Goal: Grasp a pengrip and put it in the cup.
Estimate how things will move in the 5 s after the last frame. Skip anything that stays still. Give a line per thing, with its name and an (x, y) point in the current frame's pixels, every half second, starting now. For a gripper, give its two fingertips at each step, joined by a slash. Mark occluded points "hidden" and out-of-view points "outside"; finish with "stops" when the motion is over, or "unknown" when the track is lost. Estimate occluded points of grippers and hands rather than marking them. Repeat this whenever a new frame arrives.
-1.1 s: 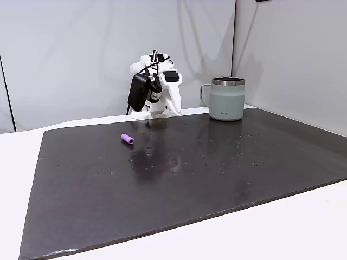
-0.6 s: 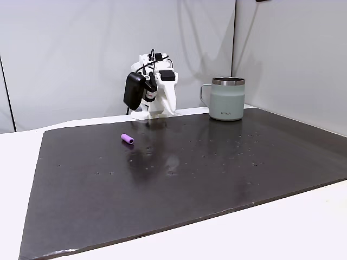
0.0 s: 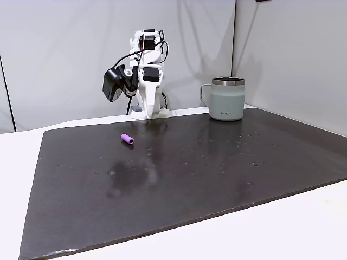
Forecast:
purple pen grip: (127, 139) (127, 139) (127, 139) (127, 139) (127, 139) (127, 139) (127, 139) (127, 139) (127, 138) (138, 121) (168, 80)
white robot gripper: (149, 119)/(149, 117) (129, 133)/(129, 131) (125, 124)/(126, 122) (125, 121)/(128, 120) (117, 127)/(128, 124) (113, 129)/(128, 126) (114, 136)/(129, 132) (119, 142)/(134, 137) (122, 144)/(132, 140) (140, 123)/(143, 121) (172, 81)/(170, 79)

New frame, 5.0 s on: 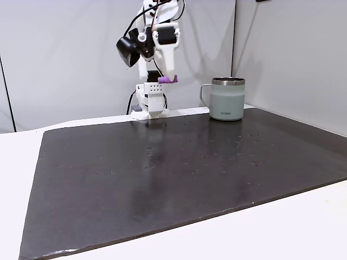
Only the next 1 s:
purple pen grip: (168, 80) (219, 53) (228, 60)
white robot gripper: (172, 81)/(170, 79) (223, 54)/(219, 53) (232, 60)/(226, 60)

